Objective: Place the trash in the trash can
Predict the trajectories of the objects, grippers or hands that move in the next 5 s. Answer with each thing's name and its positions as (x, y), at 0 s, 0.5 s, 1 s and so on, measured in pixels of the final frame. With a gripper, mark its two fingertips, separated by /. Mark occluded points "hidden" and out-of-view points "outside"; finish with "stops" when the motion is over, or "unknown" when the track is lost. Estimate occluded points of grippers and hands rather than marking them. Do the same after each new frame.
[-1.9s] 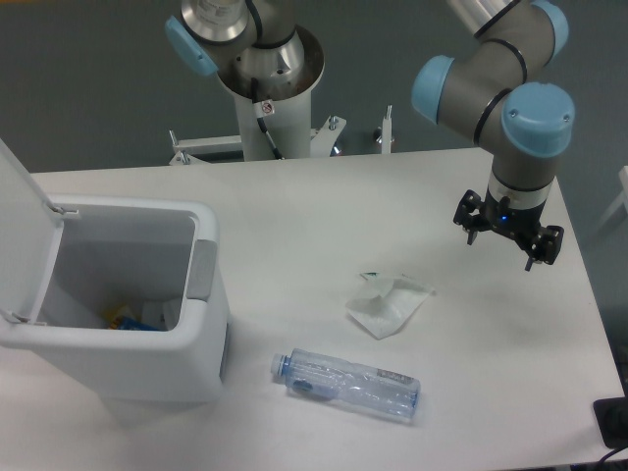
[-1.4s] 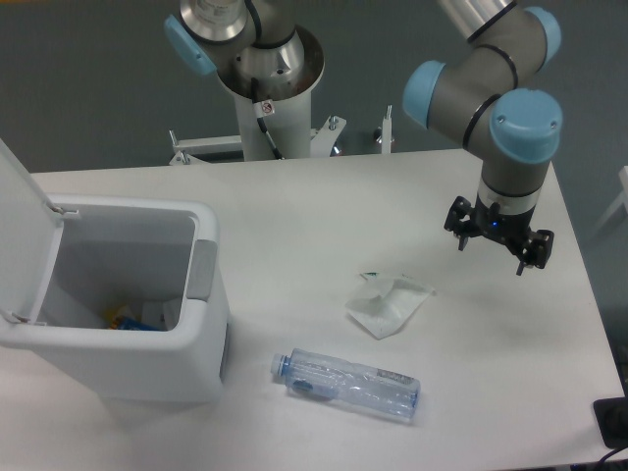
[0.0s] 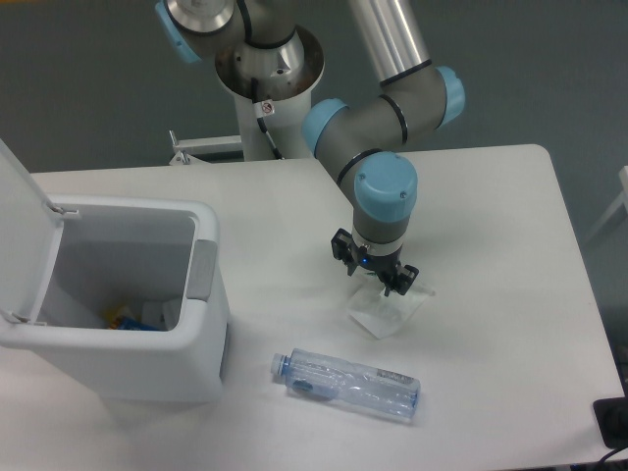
crumpled white wrapper: (388, 304) (391, 295) (382, 307) (374, 319) (365, 331) (265, 296) (169, 269) (145, 312) (149, 300) stops
gripper: (382, 289)/(356, 274) (369, 283)/(369, 283) (380, 291)/(380, 291) (378, 310)/(378, 310) (337, 306)/(337, 306) (272, 267)/(272, 267) (149, 235)/(143, 230) (143, 248)/(105, 218) (190, 272)/(128, 228) (315, 302)/(247, 272) (389, 324)/(329, 320)

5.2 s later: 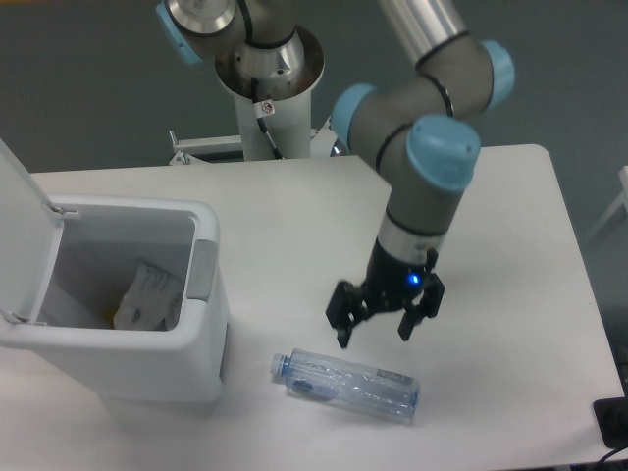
clear plastic bottle: (348, 385) (348, 385) (348, 385) (348, 385) (347, 383) (354, 369) (360, 370) (367, 376) (371, 371) (364, 361) (320, 343)
gripper: (402, 332)/(346, 338) (413, 365)/(363, 387) (414, 371)/(370, 401) (414, 377)/(373, 411) (405, 379)/(367, 413) (399, 385)/(371, 410) (402, 387)/(374, 411) (403, 398)/(384, 413) (415, 395)/(395, 410) (409, 379)/(381, 389) (407, 376)/(371, 382)

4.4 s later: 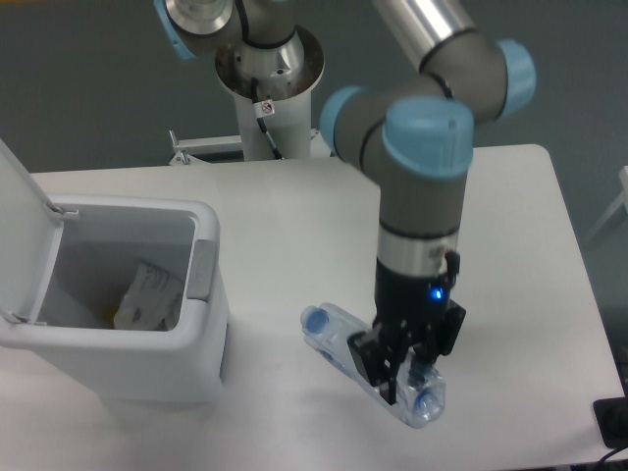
crumpled white wrapper: (149, 300) (149, 300) (149, 300) (149, 300) (148, 301) (135, 303) stops
clear plastic bottle: (374, 365) (330, 347) (286, 329) (185, 309) (155, 312) (160, 300) stops
gripper: (413, 385)/(387, 397) (412, 378)/(377, 385) (342, 351)/(300, 349) (186, 328)/(143, 319) (187, 337)/(109, 318) (209, 347)/(119, 328) (310, 376)/(227, 369) (439, 354)/(366, 352) (488, 315)/(422, 311) (529, 285)/(468, 269) (527, 255)/(475, 229)

